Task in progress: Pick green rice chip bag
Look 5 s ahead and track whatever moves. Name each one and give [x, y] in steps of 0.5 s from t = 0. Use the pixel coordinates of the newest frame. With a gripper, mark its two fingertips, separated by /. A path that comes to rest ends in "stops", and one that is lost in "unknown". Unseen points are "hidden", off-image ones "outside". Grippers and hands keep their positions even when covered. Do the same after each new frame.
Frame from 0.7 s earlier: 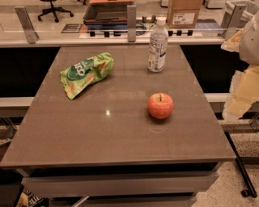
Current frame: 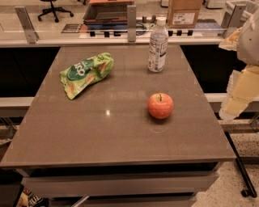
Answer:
robot gripper: [225, 117]/[219, 46] [197, 114]/[193, 44] [168, 111]/[167, 43] [144, 106]/[144, 40] [131, 98]/[130, 37] [127, 94]/[125, 33] [124, 87]/[119, 27] [118, 77]/[108, 21] [112, 77]/[102, 26] [106, 79]/[95, 33] [99, 80]/[88, 42]

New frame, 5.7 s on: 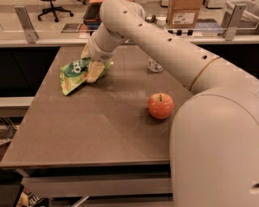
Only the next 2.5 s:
green rice chip bag: [83, 73] [83, 73] [82, 72] [82, 71] [80, 65] [77, 57]
robot gripper: [90, 81]/[81, 58] [88, 79]/[81, 59] [86, 78]/[81, 61] [86, 77]/[80, 60] [85, 71]/[78, 54] [83, 63]/[75, 44]

